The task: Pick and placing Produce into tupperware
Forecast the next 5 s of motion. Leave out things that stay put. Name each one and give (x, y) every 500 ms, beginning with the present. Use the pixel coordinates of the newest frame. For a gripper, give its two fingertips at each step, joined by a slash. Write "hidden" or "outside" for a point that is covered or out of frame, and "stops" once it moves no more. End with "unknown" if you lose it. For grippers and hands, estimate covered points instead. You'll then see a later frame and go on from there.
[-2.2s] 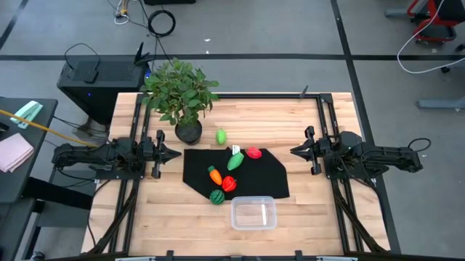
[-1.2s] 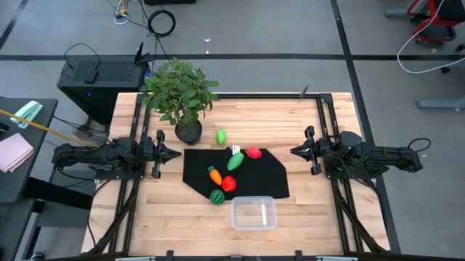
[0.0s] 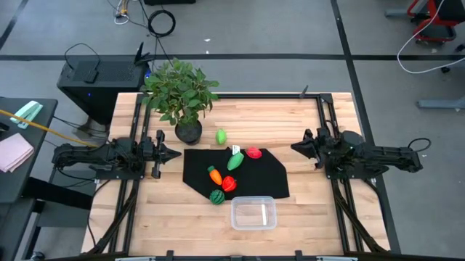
robot's left gripper: (182, 153)/(182, 154) (176, 146)/(176, 146) (171, 134)/(171, 134) (170, 147)/(170, 147) (197, 169)/(197, 169) (233, 183)/(233, 183) (248, 198)/(248, 198) (244, 197)/(250, 203) (217, 197)/(226, 204) (205, 189)/(214, 194) (216, 189)/(223, 194)
robot's right gripper: (292, 146)/(291, 145) (318, 114)/(317, 113) (305, 94)/(305, 92) (292, 80)/(292, 79) (285, 94)/(286, 93) (285, 98)/(286, 97) (287, 107)/(287, 106) stops

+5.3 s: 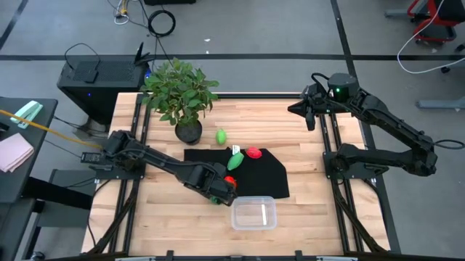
green toy watermelon: (217, 196) hidden hidden hidden hidden hidden hidden hidden hidden hidden (251, 173)
robot's left gripper: (215, 188)/(224, 194) (209, 191)/(225, 200) (207, 193)/(224, 202) (209, 194)/(226, 203) (210, 194)/(226, 203) (210, 194)/(225, 203) (211, 194)/(225, 202) (211, 195)/(225, 202) (211, 195)/(224, 202) (212, 191)/(225, 198) (232, 175)/(244, 182)

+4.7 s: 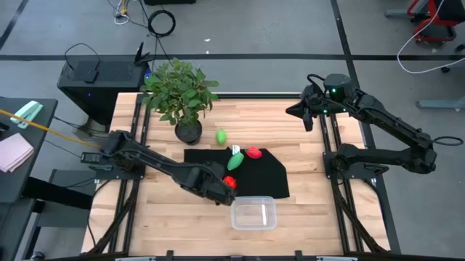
green toy watermelon: hidden (251, 173) (259, 183) (268, 194) (258, 206) (249, 208) (246, 206) (246, 207) (245, 209) hidden hidden
robot's left gripper: (214, 185)/(227, 192) (246, 170)/(256, 181) (262, 171)/(269, 187) (269, 187)/(274, 203) (254, 201)/(259, 217) (245, 199)/(248, 215) (245, 199)/(246, 214) (245, 200)/(246, 216) (245, 201)/(245, 216) (244, 203)/(244, 218) (245, 204)/(246, 220)

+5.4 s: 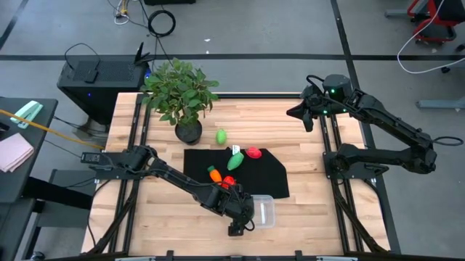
pink toy fruit: (253, 152) (253, 152) (253, 152) (253, 152) (253, 152) (253, 152) (253, 152) (253, 150) (252, 148) (256, 153) (266, 185)
robot's left gripper: (246, 203)/(247, 222) (256, 201)/(256, 219) (258, 184)/(260, 203) (256, 182)/(260, 202) (255, 178)/(260, 198) (255, 178)/(260, 198) (254, 178)/(260, 198) (254, 177)/(259, 197) (253, 176)/(259, 196) (254, 173)/(259, 193) (256, 167)/(261, 186)
robot's right gripper: (286, 113)/(286, 112) (286, 115)/(287, 114) (281, 135)/(281, 133) (262, 148)/(262, 138) (256, 157)/(256, 146) (254, 159)/(255, 145) (253, 160)/(254, 146) (252, 158)/(254, 147) (251, 155)/(253, 145) (254, 159)/(254, 150) (270, 199)/(265, 189)

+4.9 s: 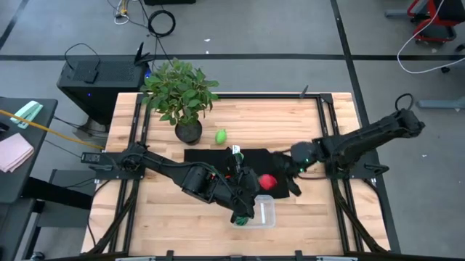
pink toy fruit: (267, 181) (262, 198) (260, 204) (259, 201) (257, 199) (258, 199) (256, 204) (254, 210) (256, 211) (259, 211) (262, 212)
robot's left gripper: (255, 169)/(260, 188) (256, 164)/(261, 183) (255, 158)/(261, 180) (238, 193)/(239, 207) (228, 224)/(227, 225) (202, 182)/(202, 184) (195, 173)/(194, 175) (194, 173)/(194, 174) (193, 177)/(193, 178) stops
robot's right gripper: (269, 191)/(265, 181) (263, 213)/(258, 202) (260, 211)/(256, 200) (260, 210)/(256, 199) (258, 208)/(255, 197) (260, 208)/(257, 198) (260, 217)/(257, 207) (258, 219)/(255, 207) (258, 218)/(256, 206) (258, 219)/(255, 204) (238, 189)/(239, 174)

